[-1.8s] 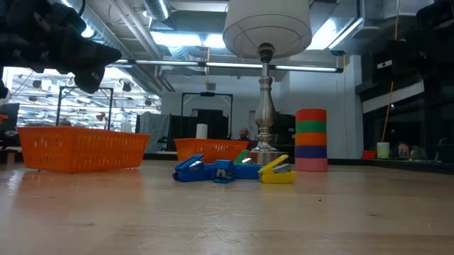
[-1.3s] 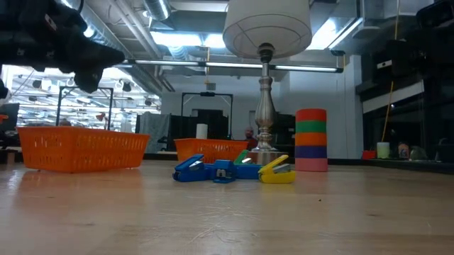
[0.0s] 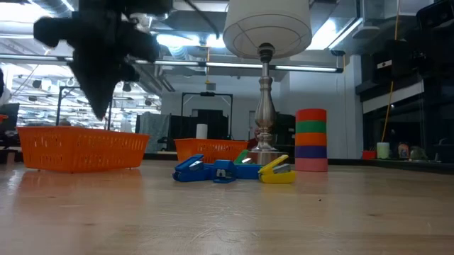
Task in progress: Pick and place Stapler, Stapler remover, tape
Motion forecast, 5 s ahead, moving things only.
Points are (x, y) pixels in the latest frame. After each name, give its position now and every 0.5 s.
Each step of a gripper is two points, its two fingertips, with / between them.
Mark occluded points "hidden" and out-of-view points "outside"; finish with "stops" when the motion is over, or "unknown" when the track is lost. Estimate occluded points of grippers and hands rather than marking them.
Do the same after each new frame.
orange plastic basket: (83, 149) (85, 149) (108, 150) (145, 151) (183, 152) stops
robot's left gripper: (99, 118)/(99, 118) (80, 155)/(80, 155) (127, 172)/(126, 172) (199, 156)/(199, 156) (240, 131)/(240, 131) (266, 94)/(269, 95) (290, 80)/(297, 81) (318, 87)/(326, 88) (312, 105)/(318, 106) (308, 113)/(313, 114) (307, 116)/(309, 117)

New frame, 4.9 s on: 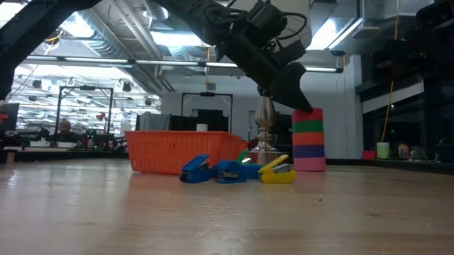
red tape roll: (307, 115) (307, 115) (307, 105) (293, 87) (263, 60) (225, 79) (203, 98) (180, 118) (177, 120) (177, 120) (174, 128)
robot's left gripper: (306, 116)/(309, 117) (313, 111)/(313, 112) (315, 92)/(316, 92) (308, 79)/(309, 79) (264, 53)/(265, 53) (232, 73)/(233, 73) (210, 95)/(212, 95) (190, 112)/(192, 112) (187, 113)/(189, 114) (187, 114)/(189, 114) (183, 126)/(185, 126)

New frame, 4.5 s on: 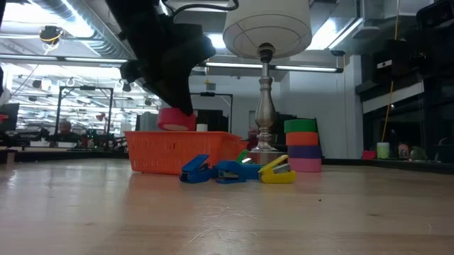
red tape roll: (177, 120) (174, 128) (171, 136) hidden hidden hidden hidden hidden hidden hidden hidden
robot's left gripper: (187, 114)/(189, 114) (183, 126)/(185, 126) (183, 133)/(185, 133) (182, 135)/(187, 136) (195, 123)/(200, 126) (223, 90)/(227, 94) (268, 78)/(271, 79) (272, 82)/(275, 83) (275, 86)/(277, 86) (284, 91)/(287, 92) (288, 102)/(291, 104)

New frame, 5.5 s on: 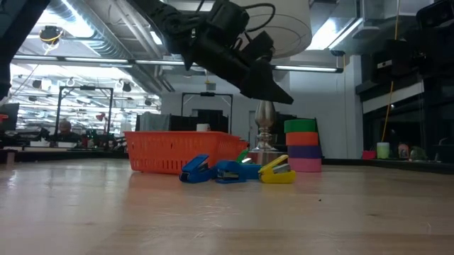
green tape roll: (300, 125) (300, 125) (300, 125) (300, 125) (297, 121) (272, 102) (247, 82) (222, 79) (197, 100) (188, 121) (186, 133)
robot's left gripper: (290, 100)/(293, 102) (297, 114)/(300, 116) (303, 123)/(306, 126) (304, 126)/(305, 127) (309, 119)/(309, 119) (307, 74)/(308, 74) (269, 63)/(269, 63) (221, 78)/(222, 77) (202, 96)/(202, 96) (192, 119)/(191, 119) (195, 135)/(194, 136)

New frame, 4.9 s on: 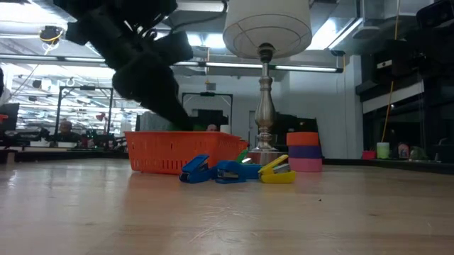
robot's left gripper: (194, 129)/(193, 129) (196, 142)/(196, 143) (198, 135)/(197, 135) (190, 140)/(190, 141) (191, 138)/(191, 141) (210, 108)/(210, 110) (236, 89)/(239, 89) (247, 69)/(250, 69) (256, 66)/(262, 65) (291, 90)/(298, 93) (304, 117)/(311, 117)

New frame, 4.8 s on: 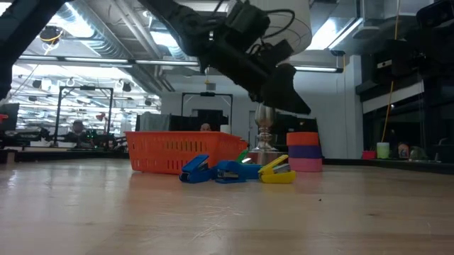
orange tape roll: (302, 139) (302, 139) (302, 139) (302, 139) (302, 139) (302, 139) (302, 139) (299, 139) (299, 134) (300, 117) (301, 96)
purple tape roll: (305, 152) (305, 152) (305, 152) (305, 152) (305, 152) (305, 152) (305, 152) (302, 152) (302, 149) (290, 148) (272, 151)
pink tape roll: (305, 165) (305, 165) (305, 165) (305, 165) (305, 165) (305, 165) (305, 165) (302, 165) (301, 162) (289, 162) (272, 164)
robot's left gripper: (303, 112)/(310, 113) (307, 116)/(314, 116) (304, 114)/(312, 112) (302, 109)/(308, 108) (307, 124)/(312, 125) (305, 127)/(311, 128) (300, 135)/(306, 137) (303, 139)/(305, 140) (305, 137)/(305, 138) (309, 112)/(309, 112) (303, 92)/(303, 92)

